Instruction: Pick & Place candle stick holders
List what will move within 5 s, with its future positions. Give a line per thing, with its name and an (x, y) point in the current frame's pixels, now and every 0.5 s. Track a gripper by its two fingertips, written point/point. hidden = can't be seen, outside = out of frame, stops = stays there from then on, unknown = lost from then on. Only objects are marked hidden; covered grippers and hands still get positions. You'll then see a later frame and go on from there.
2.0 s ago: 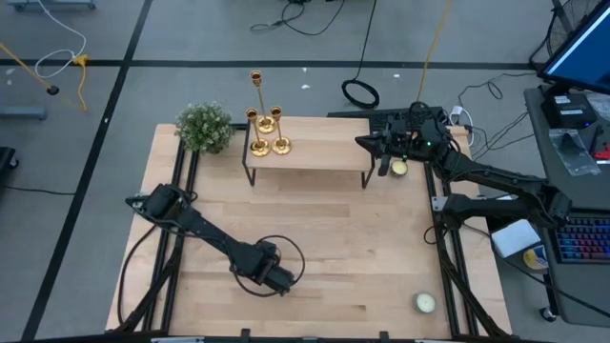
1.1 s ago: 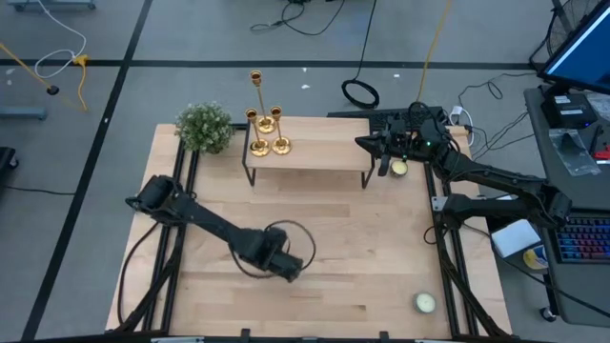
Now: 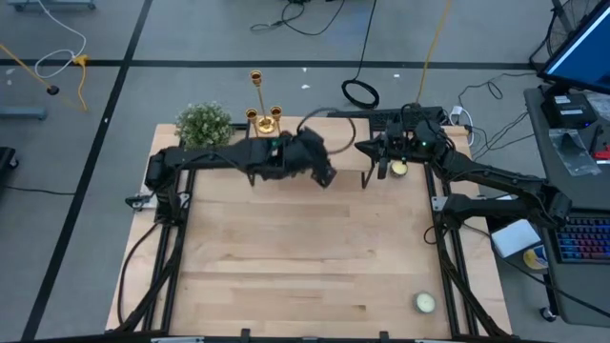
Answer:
copper tin with white candle: hidden (330, 152) (330, 157) (333, 159) (335, 156) (339, 159) (340, 161) stops
robot's left gripper: (312, 147)/(327, 160) (319, 136)/(335, 148) (323, 143)/(338, 157) (327, 154)/(342, 166) (331, 151)/(347, 159) (335, 156)/(351, 163) (334, 159)/(350, 166) (335, 163)/(351, 171) stops
robot's right gripper: (355, 144)/(355, 144) (355, 145)/(355, 145) (355, 146)/(355, 146) (349, 158)/(351, 146) (346, 170)/(353, 148) (342, 172)/(350, 149) (334, 175)/(342, 151) stops

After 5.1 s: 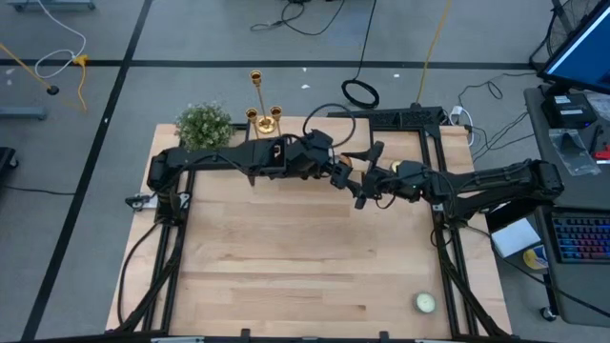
copper tin with white candle: (343, 163) (341, 154) (332, 143) (327, 135) stops
robot's left gripper: (333, 159)/(352, 169) (329, 152)/(348, 164) (324, 175)/(341, 193) (313, 184)/(332, 201) (295, 194)/(317, 208) (292, 199)/(313, 215) (291, 199)/(313, 215) (291, 201)/(313, 217) (291, 201)/(312, 217) (287, 198)/(308, 215) (286, 185)/(308, 202)
robot's right gripper: (335, 175)/(342, 154) (335, 163)/(344, 144) (324, 145)/(335, 130) (315, 136)/(328, 124) (316, 137)/(329, 126) (316, 138)/(329, 127) (316, 140)/(330, 128) (316, 140)/(330, 127) (318, 134)/(332, 120) (350, 146)/(364, 128) (389, 179)/(400, 162)

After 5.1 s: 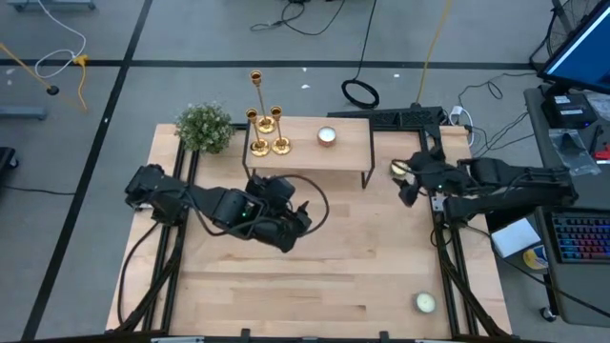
robot's left gripper: (286, 183)/(308, 200) (286, 185)/(307, 203) (277, 197)/(297, 212) (277, 207)/(291, 222) stops
robot's right gripper: (393, 178)/(405, 163) (390, 169)/(406, 159) (392, 161)/(409, 154) (393, 160)/(410, 156) (394, 161)/(412, 159) (391, 161)/(409, 160) (389, 162)/(406, 162) (390, 166)/(407, 165) (391, 166)/(407, 166) (390, 164)/(405, 165) (395, 152)/(410, 155)

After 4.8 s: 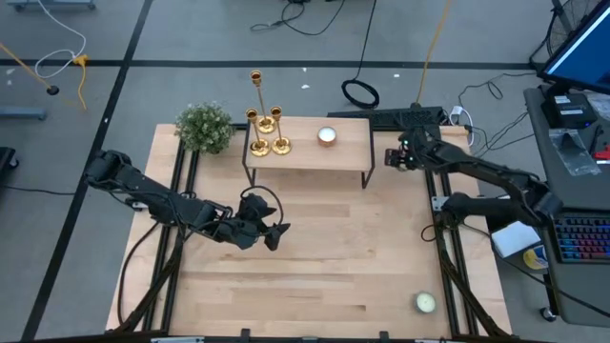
dark tin with yellow candle: (401, 164) (408, 154) hidden hidden (362, 116) (359, 122) (356, 130) (353, 135) stops
robot's right gripper: (392, 158)/(407, 160) (396, 141)/(410, 145) (395, 118)/(408, 121) (371, 105)/(383, 105) (350, 114)/(363, 108) (346, 130)/(356, 119) (347, 135)/(356, 123) (344, 141)/(352, 128) (344, 142)/(353, 127) (341, 139)/(350, 124) (351, 147)/(360, 131)

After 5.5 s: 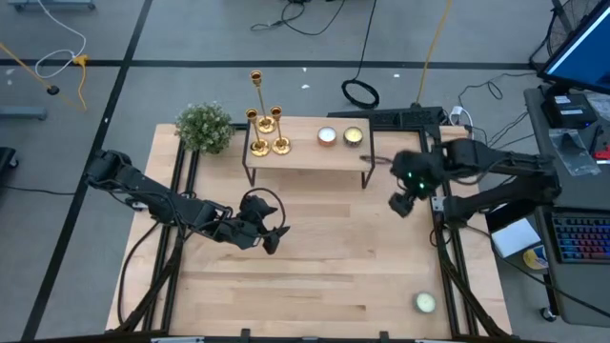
robot's right gripper: (391, 208)/(403, 196) (425, 253)/(440, 241) (431, 283)/(443, 269) (421, 304)/(431, 292) (421, 303)/(430, 290) (418, 300)/(427, 288) (416, 301)/(425, 289) (416, 305)/(420, 289) (419, 301)/(419, 281) (431, 311)/(425, 289) (429, 309)/(424, 287)

